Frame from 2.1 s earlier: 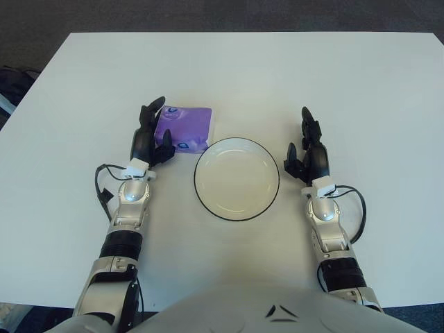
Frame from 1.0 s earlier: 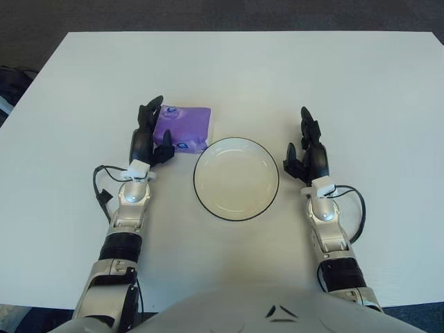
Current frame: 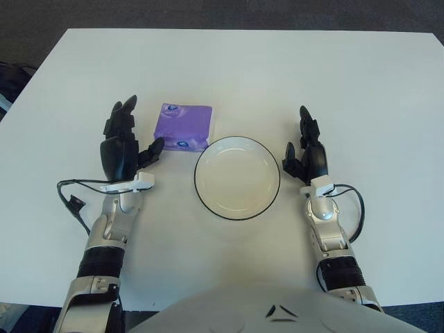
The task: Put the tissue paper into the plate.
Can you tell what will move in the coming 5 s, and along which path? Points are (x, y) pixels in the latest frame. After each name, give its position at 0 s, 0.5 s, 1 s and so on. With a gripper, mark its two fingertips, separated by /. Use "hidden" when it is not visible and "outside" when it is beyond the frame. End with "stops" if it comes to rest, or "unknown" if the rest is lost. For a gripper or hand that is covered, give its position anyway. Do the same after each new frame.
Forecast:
left gripper: (162, 138)/(135, 96) (171, 131)/(157, 80) (179, 123)/(179, 64) (186, 121)/(199, 57) (186, 140)/(210, 86) (170, 156)/(212, 107) (152, 165)/(215, 117) (159, 152)/(212, 104) (173, 133)/(206, 79) (176, 129)/(205, 77) (178, 136)/(205, 91)

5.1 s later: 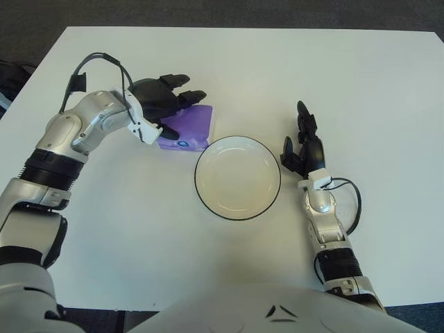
purple tissue pack: (183, 128) (183, 128) (183, 128) (184, 128) (185, 128) (188, 126) (190, 123) (191, 121) (191, 120) stops
left gripper: (178, 137)/(205, 94) (178, 141)/(208, 99) (176, 143)/(207, 99) (175, 146)/(210, 102) (176, 148)/(212, 104) (182, 146)/(213, 102) (186, 142)/(214, 99) (187, 141)/(214, 98) (189, 138)/(213, 97) (190, 135)/(211, 98) (191, 132)/(209, 98)

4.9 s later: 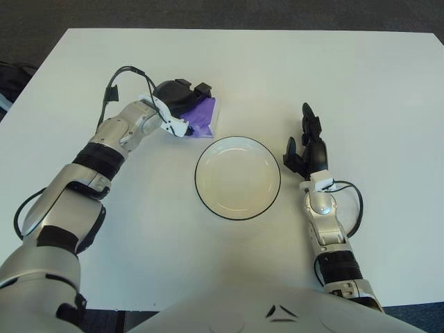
purple tissue pack: (192, 117) (190, 116) (191, 108) (197, 92) (206, 81) (228, 99) (239, 124) (238, 135) (236, 140) (235, 145) (235, 151)
left gripper: (191, 132)/(210, 98) (189, 130)/(208, 96) (188, 125)/(208, 88) (192, 114)/(212, 71) (200, 106)/(222, 57) (213, 123)/(247, 77) (219, 144)/(263, 107) (218, 153)/(263, 122) (215, 156)/(262, 131) (213, 161)/(260, 137) (212, 166)/(259, 143)

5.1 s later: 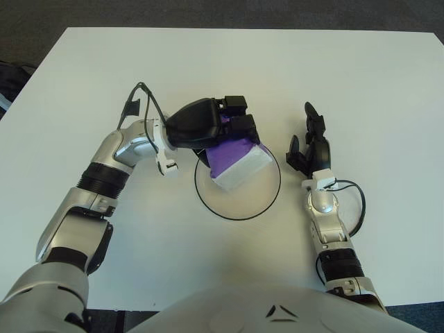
purple tissue pack: (234, 152) (234, 157) (235, 168) (235, 178) (236, 186) stops
left gripper: (212, 167)/(259, 144) (211, 173)/(259, 149) (209, 178)/(263, 151) (208, 184)/(268, 153) (207, 187)/(272, 153) (209, 181)/(270, 142) (211, 175)/(269, 132) (216, 165)/(264, 113) (220, 140)/(247, 71) (210, 115)/(229, 51) (199, 96)/(213, 36)

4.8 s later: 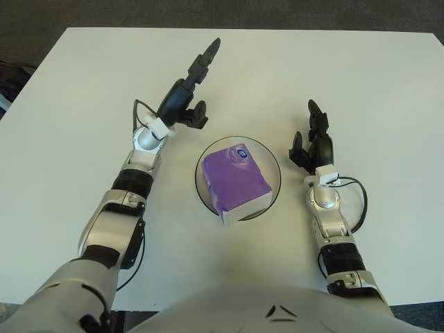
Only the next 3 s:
left gripper: (203, 102)/(219, 39) (194, 87)/(203, 33) (188, 91)/(191, 46) (182, 95)/(178, 59) (179, 101)/(172, 69) (179, 108)/(171, 78) (180, 114)/(171, 86)

